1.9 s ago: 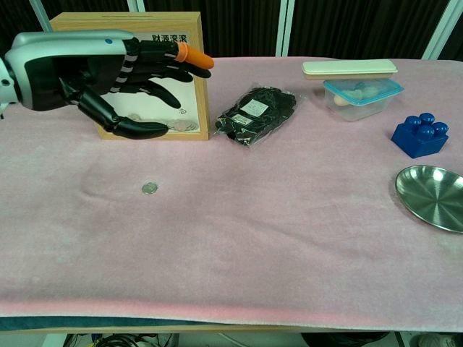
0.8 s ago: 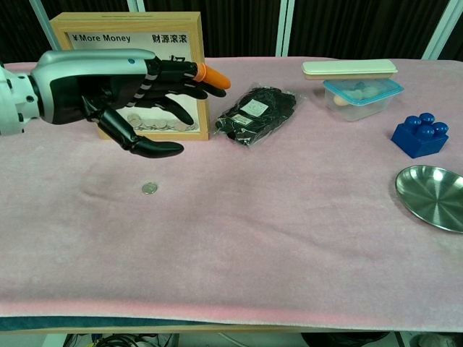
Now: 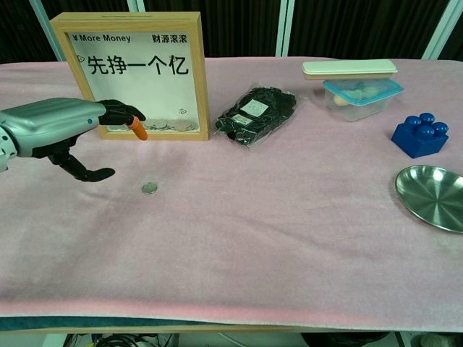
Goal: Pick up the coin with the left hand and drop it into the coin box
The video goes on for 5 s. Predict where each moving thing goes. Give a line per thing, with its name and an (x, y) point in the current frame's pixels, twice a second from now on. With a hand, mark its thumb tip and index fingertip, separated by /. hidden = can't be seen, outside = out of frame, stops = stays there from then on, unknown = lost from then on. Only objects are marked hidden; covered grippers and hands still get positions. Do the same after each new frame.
silver coin: (150, 188) (150, 188) (150, 188) (150, 188) (149, 188) (147, 191) (141, 194) (139, 196) (137, 196) (140, 194) (144, 190)
left robot hand: (115, 171)/(145, 139) (116, 181)/(136, 163) (132, 187)/(150, 171) (135, 193)/(152, 179) (138, 197)/(153, 185) (138, 199)/(151, 189) (136, 200)/(145, 193) (135, 201)/(144, 194) (133, 201)/(142, 194) (136, 198)/(140, 194) (139, 192)/(142, 190)

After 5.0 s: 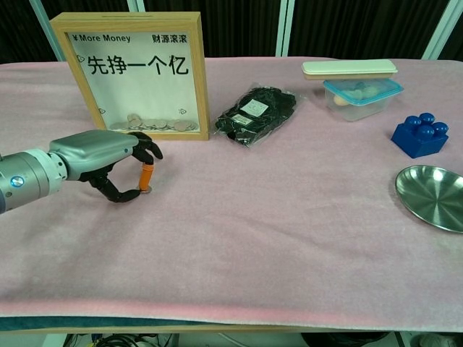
silver coin: (144, 189) (149, 182) (149, 182) (149, 152) (151, 77) hidden hidden hidden (114, 5) (119, 13) (137, 63)
left robot hand: (140, 192)/(143, 189) (147, 181)/(148, 179) (147, 181)/(147, 179) (146, 151)/(146, 148) (148, 74)/(147, 70) outside outside outside outside (118, 8)/(120, 6) (120, 11)/(120, 10)

